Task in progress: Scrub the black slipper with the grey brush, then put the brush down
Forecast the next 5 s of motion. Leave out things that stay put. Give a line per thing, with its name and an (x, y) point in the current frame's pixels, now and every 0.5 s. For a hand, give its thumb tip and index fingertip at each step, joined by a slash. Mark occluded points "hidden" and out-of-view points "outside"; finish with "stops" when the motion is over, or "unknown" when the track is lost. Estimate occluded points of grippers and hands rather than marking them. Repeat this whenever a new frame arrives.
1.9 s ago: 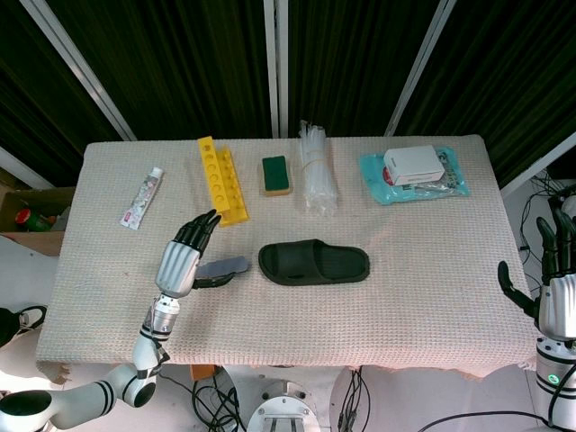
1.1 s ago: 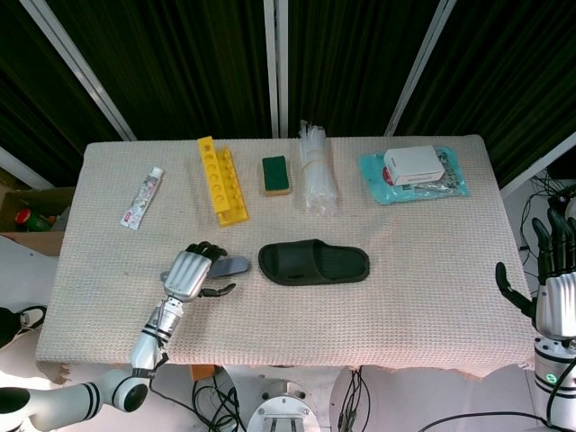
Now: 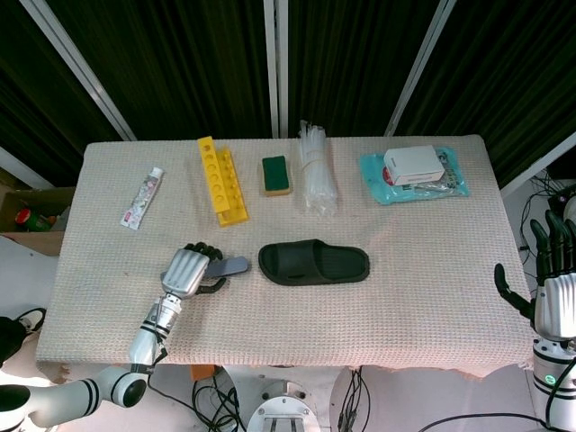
grey brush: (206, 270) (206, 271) (205, 269) (205, 267) (206, 261) (204, 256) (205, 251) (208, 247) (223, 246) (233, 245) (233, 244)
left robot hand: (225, 278)/(221, 258) (225, 277)/(222, 260) (223, 276)/(221, 260) (222, 275)/(223, 259) (223, 271)/(225, 257) (223, 264)/(224, 248) (223, 259)/(225, 243) (225, 256)/(227, 238) (240, 255)/(242, 238) (250, 253)/(252, 236) (251, 251)/(254, 235)
right robot hand: (499, 265)/(533, 220) (500, 266)/(534, 221) (500, 266)/(533, 221) (500, 266)/(533, 222) (500, 266)/(534, 222) (499, 266)/(532, 221) (489, 268)/(516, 224) (454, 282)/(458, 237) (410, 295)/(402, 256) (378, 302)/(362, 269) (371, 302)/(353, 272)

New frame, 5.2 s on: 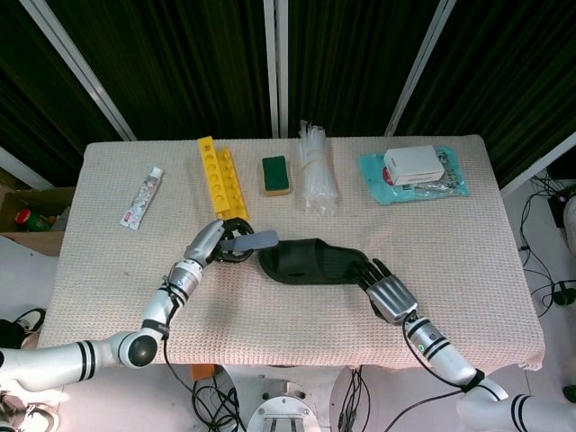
grey brush: (233, 244) (238, 249) (252, 255) (260, 256) (264, 251) (261, 249) (273, 270) (264, 246) (268, 258) (272, 257) (265, 245)
left robot hand: (251, 251)/(254, 235) (255, 257)/(257, 240) (267, 264)/(272, 246) (276, 267)/(280, 247) (280, 261)/(284, 242) (276, 259)/(281, 241) (289, 281)/(295, 262) (280, 256)/(284, 238) (284, 269)/(291, 250) (287, 267)/(293, 249) (282, 255)/(286, 237)

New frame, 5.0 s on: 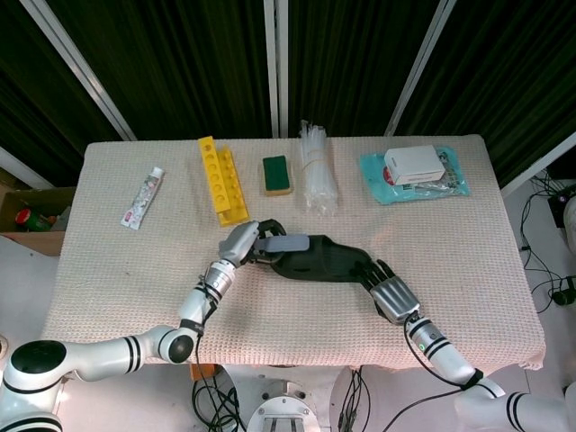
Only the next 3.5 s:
grey brush: (265, 245) (268, 258) (259, 270) (215, 249) (201, 262) (200, 270) (200, 278) (200, 278)
left robot hand: (282, 255)/(286, 237) (284, 269)/(289, 250) (275, 281)/(280, 263) (233, 258)/(236, 240) (219, 270)/(223, 254) (219, 275)/(220, 258) (218, 280)/(219, 255) (218, 279)/(220, 244)
right robot hand: (375, 301)/(351, 272) (376, 301)/(352, 271) (376, 298)/(353, 268) (378, 285)/(364, 252) (396, 269)/(387, 230) (408, 264)/(403, 225) (411, 263)/(407, 223) (414, 262)/(411, 222)

